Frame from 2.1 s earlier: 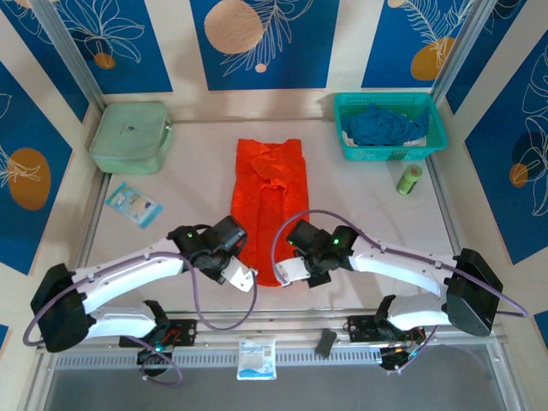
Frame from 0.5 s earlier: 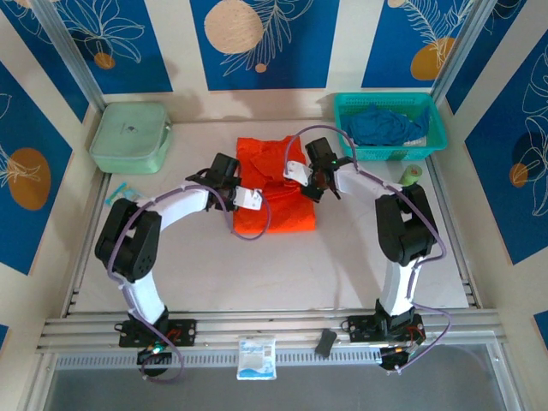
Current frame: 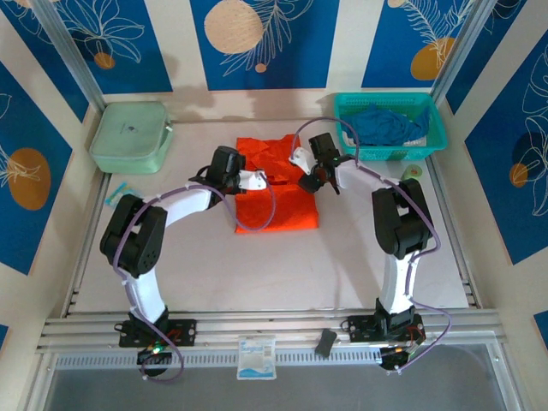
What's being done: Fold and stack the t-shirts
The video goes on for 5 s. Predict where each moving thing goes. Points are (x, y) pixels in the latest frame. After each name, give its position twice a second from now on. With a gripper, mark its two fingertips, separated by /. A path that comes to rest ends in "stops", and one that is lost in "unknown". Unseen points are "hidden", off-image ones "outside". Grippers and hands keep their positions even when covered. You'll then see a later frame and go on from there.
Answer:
orange-red t-shirt: (275, 185) (274, 184) (274, 184) (274, 184) (274, 184) (274, 184) (276, 182) (278, 182) (277, 195) (272, 220) (271, 226)
robot's left gripper: (242, 162)/(242, 180) (236, 154)/(239, 176) (242, 198)/(236, 219) (245, 211)/(237, 229) (245, 224)/(237, 239) (246, 225)/(239, 237) (245, 226)/(244, 226) (244, 225)/(244, 226) (237, 227)/(237, 227) (230, 249)/(230, 250) (223, 243)/(223, 244)
robot's right gripper: (306, 183)/(316, 170) (312, 208)/(311, 189) (321, 243)/(315, 228) (321, 238)/(314, 224) (319, 234)/(314, 224) (318, 233)/(314, 224) (315, 228)/(313, 224) (314, 225)/(314, 225) (314, 241)/(314, 241) (317, 259)/(317, 259) (320, 244)/(320, 244)

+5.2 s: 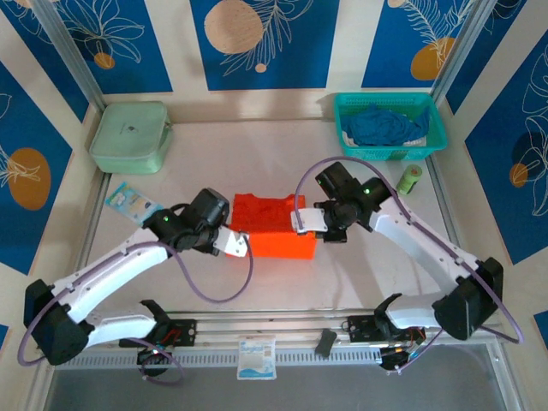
orange-red t-shirt: (271, 227) (270, 219) (268, 213) (267, 207) (266, 201) (265, 200) (265, 200) (264, 200) (266, 190) (268, 167) (270, 147)
robot's left gripper: (223, 231)/(223, 231) (230, 202)/(230, 202) (235, 189)/(235, 189) (227, 152)/(233, 170) (184, 106)/(205, 123) (179, 165)/(205, 174) (206, 199)/(227, 204) (222, 197)/(236, 200) (238, 196)/(238, 196) (241, 170)/(241, 170) (238, 156)/(240, 157)
robot's right gripper: (318, 232)/(318, 232) (315, 204)/(315, 204) (311, 195)/(311, 194) (309, 186)/(315, 174) (324, 133)/(346, 120) (307, 192)/(328, 195) (290, 215)/(310, 218) (290, 217)/(302, 220) (297, 209)/(297, 209) (298, 170)/(298, 170) (297, 154)/(297, 154)

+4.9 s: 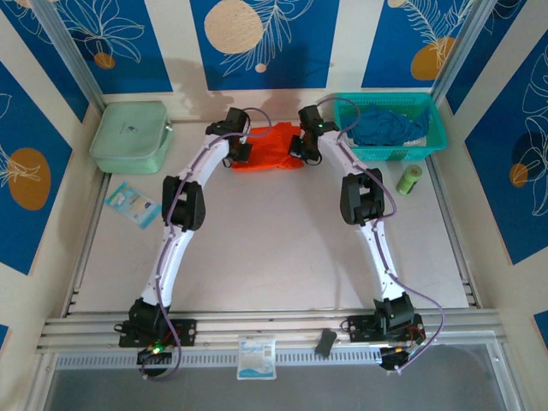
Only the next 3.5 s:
robot's left gripper: (239, 157)/(239, 157) (228, 153)/(245, 158) (215, 136)/(242, 143) (177, 134)/(211, 143) (155, 199)/(189, 203) (159, 206)/(191, 208) (164, 190)/(194, 193) (166, 193)/(194, 196)
robot's right gripper: (297, 156)/(297, 156) (290, 151)/(304, 155) (297, 148)/(323, 154) (318, 151)/(348, 155) (340, 200)/(370, 194) (348, 216)/(377, 211) (346, 191)/(373, 189) (345, 189)/(372, 187)

